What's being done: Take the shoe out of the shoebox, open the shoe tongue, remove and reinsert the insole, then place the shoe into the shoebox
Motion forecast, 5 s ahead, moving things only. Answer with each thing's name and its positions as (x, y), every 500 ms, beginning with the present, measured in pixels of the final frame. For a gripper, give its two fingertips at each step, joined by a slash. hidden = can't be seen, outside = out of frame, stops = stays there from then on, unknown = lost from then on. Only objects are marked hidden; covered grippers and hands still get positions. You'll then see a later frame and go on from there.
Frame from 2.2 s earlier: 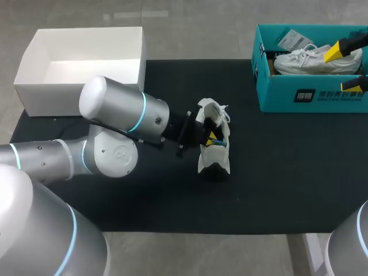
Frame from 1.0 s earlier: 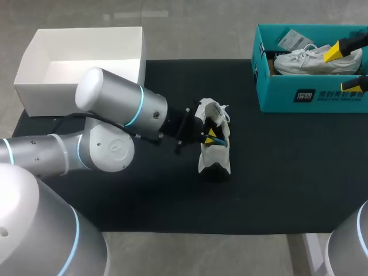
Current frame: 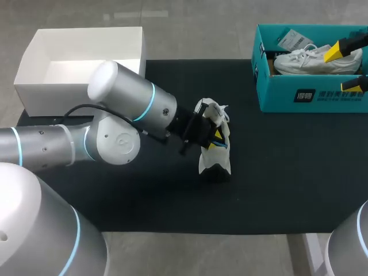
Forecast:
black and blue insole: (215, 131) (215, 131) (214, 132) (214, 132) (214, 134) (213, 139) stops
robot's left gripper: (219, 142)/(217, 146) (224, 123)/(212, 143) (214, 129)/(213, 130) (211, 139)/(211, 139) (218, 145)/(218, 145) (215, 158)/(215, 158) (218, 161)/(218, 161) (217, 161)/(217, 161) (216, 167)/(216, 167) (213, 157)/(213, 157) (219, 153)/(219, 153)

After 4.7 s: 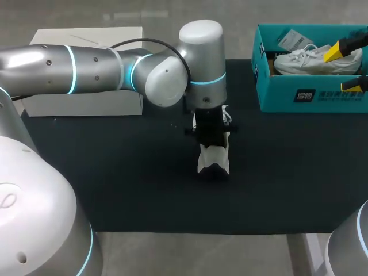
robot's left gripper: (214, 158)/(214, 158) (218, 150)/(218, 150) (216, 152)/(216, 152) (217, 133)/(217, 133) (219, 134)/(209, 135) (228, 132)/(201, 135) (231, 126)/(204, 129) (229, 104)/(203, 109) (226, 103)/(219, 104) (208, 111)/(208, 111) (206, 124)/(206, 124)

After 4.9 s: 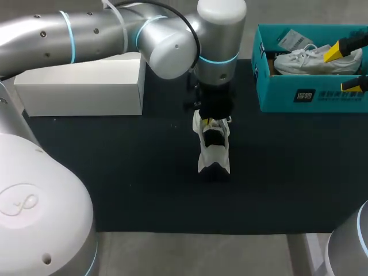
robot's left gripper: (207, 122)/(207, 122) (215, 118)/(215, 118) (214, 118)/(214, 118) (210, 119)/(210, 119) (215, 120)/(215, 120) (216, 133)/(215, 134) (216, 142)/(215, 161) (219, 142)/(218, 164) (218, 150)/(217, 170) (216, 157)/(216, 176) (215, 166)/(215, 172)

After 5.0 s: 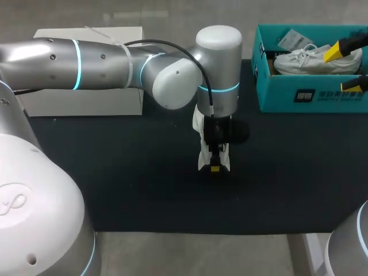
white sneaker with black trim: (213, 137) (212, 120) (211, 97) (212, 78) (217, 82) (211, 71) (183, 52) (148, 36) (110, 32) (101, 31) (97, 30)
robot's left gripper: (215, 166)/(215, 172) (216, 159)/(216, 162) (219, 132)/(219, 135) (212, 108)/(211, 111) (199, 119)/(196, 122) (188, 104)/(185, 106) (164, 87)/(162, 90) (132, 69)/(130, 71) (95, 59)/(93, 61) (86, 55)/(84, 57) (86, 55)/(84, 57)

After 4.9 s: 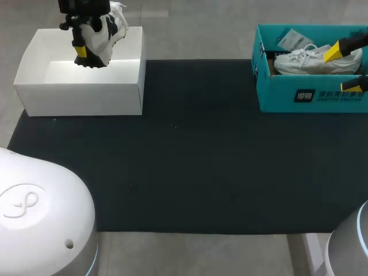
white sneaker with black trim: (101, 30) (83, 27) (65, 24) (55, 24) (60, 30) (67, 39) (71, 42) (74, 52) (80, 66) (86, 81) (89, 89)
robot's left gripper: (86, 55)/(84, 57) (70, 50)/(67, 52) (40, 45)/(38, 46) (22, 43)/(19, 45) (19, 41)/(15, 41) (18, 42)/(13, 41) (21, 43)/(16, 42) (29, 48)/(25, 48) (40, 68)/(36, 67) (45, 86)/(41, 85) (49, 95)/(45, 95)

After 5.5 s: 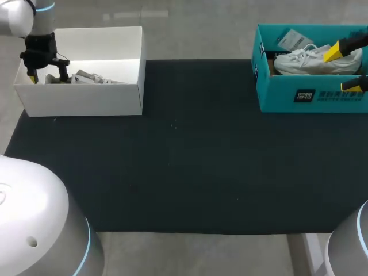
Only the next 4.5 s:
robot's left gripper: (61, 88)/(39, 85) (59, 60)/(32, 61) (45, 34)/(16, 35) (46, 35)/(15, 35) (40, 32)/(8, 34) (37, 33)/(5, 35) stops
robot's right gripper: (324, 62)/(339, 88) (324, 62)/(339, 88) (327, 66)/(345, 91) outside outside outside outside outside outside outside

